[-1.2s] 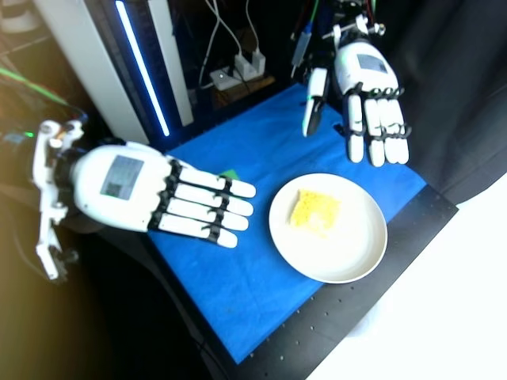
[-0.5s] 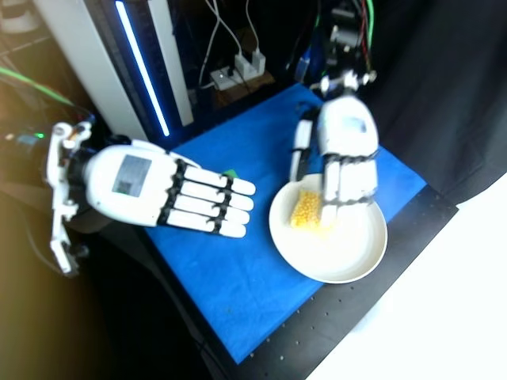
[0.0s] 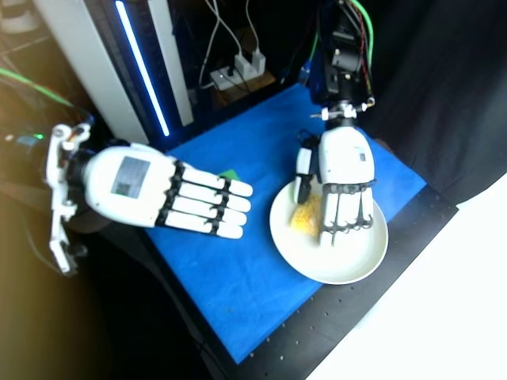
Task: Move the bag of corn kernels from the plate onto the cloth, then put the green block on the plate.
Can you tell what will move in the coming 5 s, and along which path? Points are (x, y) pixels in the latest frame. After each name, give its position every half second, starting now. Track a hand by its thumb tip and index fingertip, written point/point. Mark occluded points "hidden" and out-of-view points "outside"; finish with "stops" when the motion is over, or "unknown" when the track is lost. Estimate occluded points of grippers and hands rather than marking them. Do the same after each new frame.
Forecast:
bag of yellow corn kernels: (314, 217) (324, 191) (317, 141) (301, 124) (284, 136) (274, 142) stops
green block: (224, 181) (224, 181) (224, 181) (224, 181) (224, 181) (224, 181) hidden hidden hidden (208, 163) (208, 163)
left robot hand: (196, 172)/(251, 191) (194, 174)/(251, 192) (196, 172)/(251, 191) (202, 171)/(256, 190) (210, 171)/(263, 190) (217, 170)/(267, 187) (225, 166)/(265, 180) (222, 159)/(257, 169) (213, 152)/(245, 156) (204, 144)/(234, 143) (202, 149)/(235, 143)
right robot hand: (299, 202)/(326, 245) (313, 185)/(332, 213) (306, 139)/(329, 157) (303, 111)/(336, 122) (306, 101)/(359, 110) (309, 95)/(374, 101) (314, 95)/(378, 99) (318, 94)/(381, 98) (321, 93)/(383, 97) (325, 92)/(384, 97) (326, 92)/(386, 96)

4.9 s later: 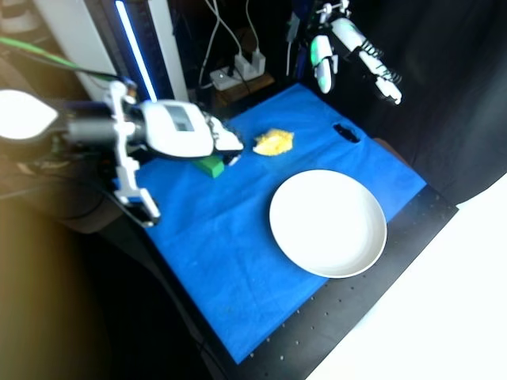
green block: (208, 163) (208, 163) hidden hidden hidden hidden hidden (311, 208) hidden hidden (302, 209)
left robot hand: (203, 147)/(236, 141) (200, 157)/(231, 152) (200, 158)/(223, 155) (198, 160)/(221, 157) (196, 157)/(221, 153) (215, 156)/(242, 151) (255, 172)/(284, 167) (295, 188)/(325, 182) (291, 190)/(356, 195) (250, 165)/(329, 175) (215, 135)/(299, 139)
right robot hand: (326, 92)/(386, 96) (326, 92)/(387, 96) (326, 92)/(387, 96) (327, 92)/(387, 96) (327, 92)/(387, 96) (327, 93)/(387, 96) (326, 94)/(385, 98) (325, 95)/(384, 100) (324, 97)/(382, 101) (326, 92)/(386, 94) (330, 86)/(391, 86)

